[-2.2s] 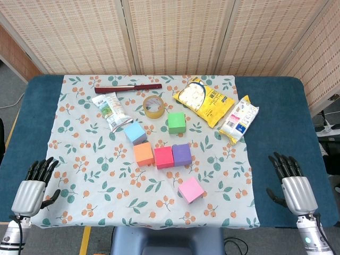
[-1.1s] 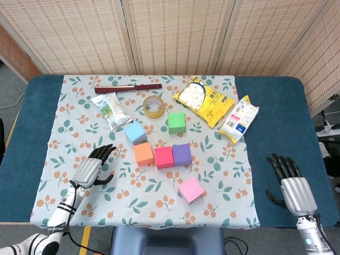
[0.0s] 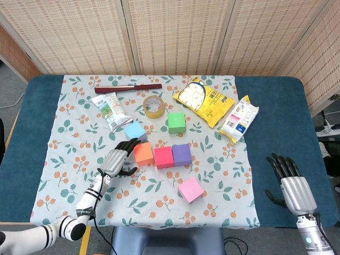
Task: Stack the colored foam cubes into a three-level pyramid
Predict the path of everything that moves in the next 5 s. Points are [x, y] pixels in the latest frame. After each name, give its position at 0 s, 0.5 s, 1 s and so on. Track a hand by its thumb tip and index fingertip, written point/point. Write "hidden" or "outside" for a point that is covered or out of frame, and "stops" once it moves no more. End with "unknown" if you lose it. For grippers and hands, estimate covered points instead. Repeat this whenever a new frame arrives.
orange foam cube: [143, 154] [144, 154] [145, 154] [145, 156] [146, 159] [146, 160] [145, 164] [148, 162] [150, 162] stops
left robot hand: [136, 168]/[140, 141] [139, 165]/[143, 138] [142, 163]/[145, 136] [143, 165]/[146, 138] [144, 168]/[148, 141] [143, 169]/[148, 143] [143, 174]/[147, 147] [146, 172]/[150, 145] [147, 172]/[151, 145] stops

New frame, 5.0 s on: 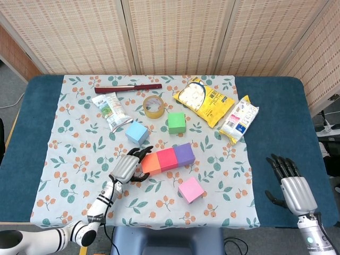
pink foam cube: [191, 190] [191, 190] [191, 190] [191, 190] [191, 190] [191, 190] [191, 190] [191, 190] [191, 190] [174, 175] [153, 156]
left robot hand: [149, 174]/[152, 147] [149, 173]/[153, 147] [148, 173]/[152, 146] [142, 173]/[146, 145] [106, 174]/[108, 145] [73, 181]/[70, 153] [66, 181]/[60, 152] stops
right robot hand: [266, 191]/[267, 158] [266, 191]/[267, 158] [266, 191]/[267, 158] [264, 192]/[264, 159] [248, 196]/[241, 165] [218, 196]/[200, 170] [203, 199]/[182, 175] [198, 202]/[178, 178] [197, 198]/[183, 178] [180, 184]/[168, 162] [159, 167]/[148, 142]

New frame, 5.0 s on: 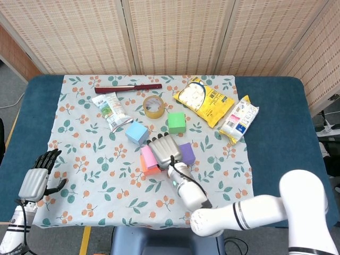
pink foam cube: [153, 156] [153, 156] [158, 156] stops
right robot hand: [159, 167]/[148, 142] [159, 167]/[147, 143] [164, 166]/[151, 143] [165, 166]/[152, 143] [166, 165]/[152, 140] [171, 159]/[157, 130] [180, 147]/[170, 117] [182, 143]/[174, 114] [177, 151]/[169, 122] [175, 153]/[166, 123] [174, 156]/[164, 124]

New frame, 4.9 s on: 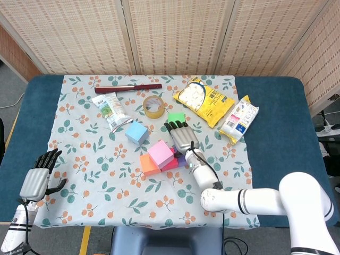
green foam cube: [176, 123] [176, 123] [176, 123] [176, 123] [176, 123] [176, 123] [176, 123] [176, 125] [179, 125] [191, 132] [190, 145]
right robot hand: [174, 155]/[165, 124] [174, 157]/[164, 125] [173, 160]/[162, 128] [178, 157]/[167, 125] [185, 151]/[175, 118] [184, 138]/[178, 106] [178, 135]/[174, 106] [176, 134]/[175, 112] [180, 134]/[178, 110] [194, 143]/[189, 118] [195, 155]/[187, 131]

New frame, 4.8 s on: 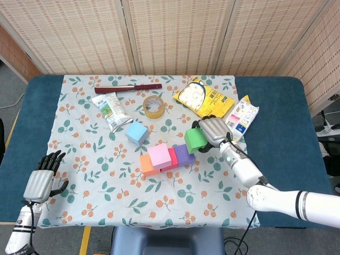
green foam cube: [195, 140] [183, 152] [178, 150] stops
left robot hand: [67, 181]/[65, 154] [67, 181]/[64, 153] [66, 181]/[64, 153] [66, 181]/[64, 153] [67, 181]/[64, 154] [67, 181]/[64, 154] [66, 182]/[63, 153] [66, 180]/[64, 152] [68, 176]/[65, 147] [87, 155]/[91, 128] [111, 146]/[121, 121]
right robot hand: [200, 150]/[193, 126] [187, 161]/[179, 138] [183, 159]/[174, 135] [181, 160]/[173, 137] [181, 160]/[173, 137] [180, 159]/[171, 136] [180, 159]/[169, 135] [183, 161]/[170, 130] [199, 160]/[184, 127] [240, 180]/[233, 144] [260, 184]/[258, 146]

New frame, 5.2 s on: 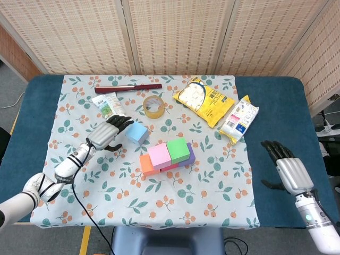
light blue foam cube: [137, 133] [137, 133] [137, 133] [138, 134] [138, 127] [138, 116] [155, 127] [169, 142] [167, 145] [166, 147] [166, 149]
left robot hand: [121, 145]/[133, 122] [132, 143]/[147, 123] [134, 143]/[150, 124] [137, 141]/[152, 122] [137, 135]/[151, 114] [135, 125]/[150, 102] [148, 136]/[168, 115] [162, 151]/[187, 136] [161, 153]/[187, 140] [160, 155]/[186, 144] [160, 157]/[185, 146]
right robot hand: [262, 181]/[261, 143] [260, 183]/[259, 145] [261, 182]/[261, 146] [264, 184]/[264, 147] [263, 186]/[262, 149] [260, 188]/[258, 150] [258, 192]/[254, 152] [260, 192]/[257, 148] [264, 179]/[261, 131] [265, 180]/[262, 132] [262, 180]/[259, 134]

